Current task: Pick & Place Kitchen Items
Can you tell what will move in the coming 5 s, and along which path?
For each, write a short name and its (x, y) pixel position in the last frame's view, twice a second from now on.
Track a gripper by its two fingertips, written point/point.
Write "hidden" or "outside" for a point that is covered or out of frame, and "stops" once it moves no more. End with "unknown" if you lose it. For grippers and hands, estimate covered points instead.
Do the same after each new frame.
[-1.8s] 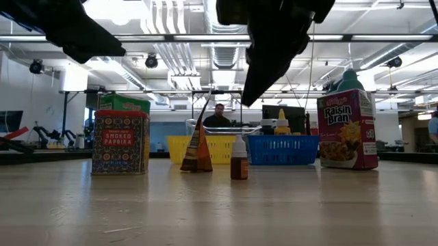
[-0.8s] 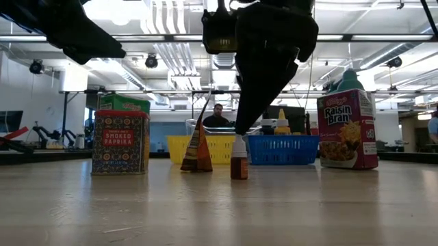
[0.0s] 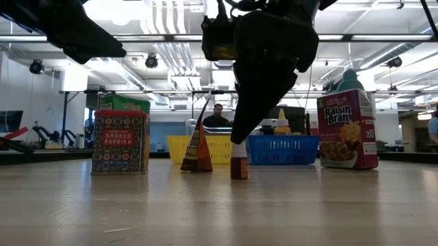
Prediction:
small brown bottle with white cap: (239, 159) (239, 159) (239, 159) (243, 131) (246, 91) (246, 82) (249, 105) (257, 123) hidden hidden hidden
robot's right gripper: (234, 140)/(235, 141) (232, 147)/(233, 148) (234, 148)/(235, 149) (242, 132)/(242, 133) (245, 74)/(246, 77) (243, 75)/(244, 76) (245, 101)/(247, 102) (255, 118)/(257, 118) (254, 132)/(257, 132) (253, 131)/(254, 131) (245, 104)/(246, 104)

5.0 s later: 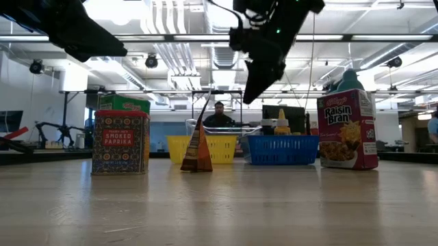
robot's left gripper: (126, 50)/(123, 44) (126, 49)/(124, 43) (127, 49)/(124, 42) (130, 37)/(127, 30) (131, 30)/(128, 24) (131, 31)/(128, 25) (131, 31)/(128, 25) (133, 37)/(134, 33) stops
robot's right gripper: (245, 104)/(246, 104) (259, 106)/(258, 105) (264, 137)/(262, 133) (263, 138)/(261, 135) (263, 139)/(260, 137) (265, 141)/(262, 140) (273, 141)/(268, 141) (287, 139)/(277, 138) (271, 111)/(263, 111) (282, 112)/(272, 111) (275, 114)/(263, 112)

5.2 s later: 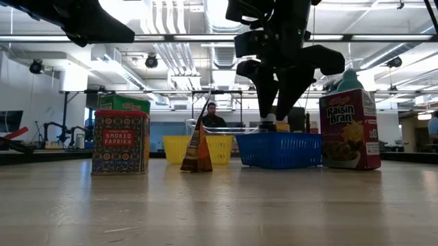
robot's right gripper: (277, 119)/(264, 117) (279, 143)/(264, 140) (278, 153)/(260, 148) (275, 154)/(258, 150) (275, 157)/(258, 153) (272, 160)/(260, 157) (270, 158)/(265, 157) (270, 158)/(260, 156) (271, 158)/(255, 153) (261, 157)/(247, 153) (264, 164)/(253, 161)

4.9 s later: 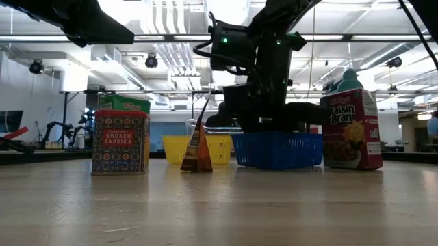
robot's right gripper: (265, 164)/(253, 161) (269, 159)/(255, 156) (257, 128)/(245, 127) (251, 96)/(247, 96) (259, 98)/(256, 98) (273, 112)/(270, 111) (262, 107)/(262, 107) (258, 117)/(259, 116) (258, 128)/(261, 127) (262, 143)/(264, 142) (259, 144)/(261, 143)

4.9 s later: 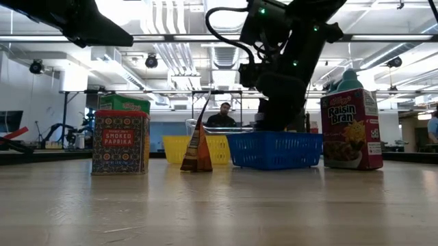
robot's right gripper: (261, 146)/(263, 145) (256, 155)/(259, 154) (259, 155)/(261, 154) (260, 155)/(261, 154) (258, 151)/(258, 151) (256, 125)/(257, 126) (265, 90)/(268, 92) (263, 104)/(268, 105) (256, 109)/(261, 110) (257, 109)/(259, 110) (256, 108)/(257, 108)

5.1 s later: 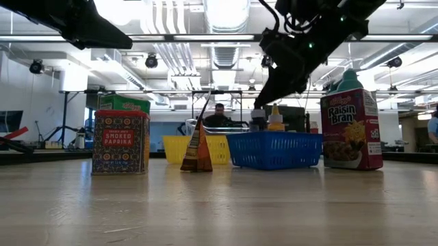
black squeeze bottle: (258, 133) (306, 68) (381, 79) (420, 117) (420, 129) stops
robot's right gripper: (255, 105)/(256, 105) (282, 40)/(282, 42) (389, 46)/(387, 48) (418, 87)/(415, 88) (425, 73)/(409, 80) (395, 2)/(382, 13) (337, 11)/(331, 16) (298, 34)/(296, 35) (268, 69)/(266, 70) (264, 115)/(258, 115) (263, 143)/(256, 141)

